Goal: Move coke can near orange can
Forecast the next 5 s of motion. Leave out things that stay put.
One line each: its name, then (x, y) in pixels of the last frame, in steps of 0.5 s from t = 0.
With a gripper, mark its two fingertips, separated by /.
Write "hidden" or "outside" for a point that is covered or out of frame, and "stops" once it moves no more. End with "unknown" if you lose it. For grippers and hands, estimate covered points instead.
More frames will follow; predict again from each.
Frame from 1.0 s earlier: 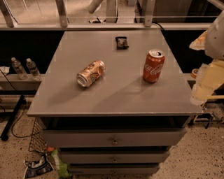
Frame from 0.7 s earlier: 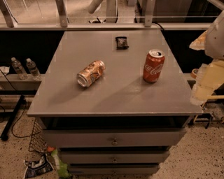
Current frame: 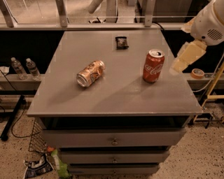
red Coca-Cola can: (153, 66) (153, 66) (153, 66) (153, 66) (148, 63) (138, 56) (123, 56) (113, 60) (107, 64) (104, 66) (102, 66)
robot gripper: (173, 72)/(182, 29) (163, 72)/(172, 34) (152, 72)/(162, 39) (149, 69)/(153, 53) (145, 64)/(147, 50) (137, 58)/(137, 43) (124, 58)/(121, 41) (114, 61)/(109, 44) (108, 65)/(103, 48) (106, 67)/(100, 50) (103, 67)/(97, 51)

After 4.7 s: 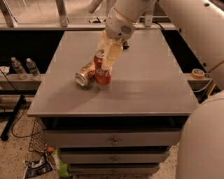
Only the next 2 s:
orange soda can: (89, 73) (87, 72) (84, 71) stops
robot gripper: (105, 68)/(99, 51) (103, 67)/(97, 50) (100, 66)/(95, 49) (100, 66)/(94, 45) (105, 72)/(92, 37)

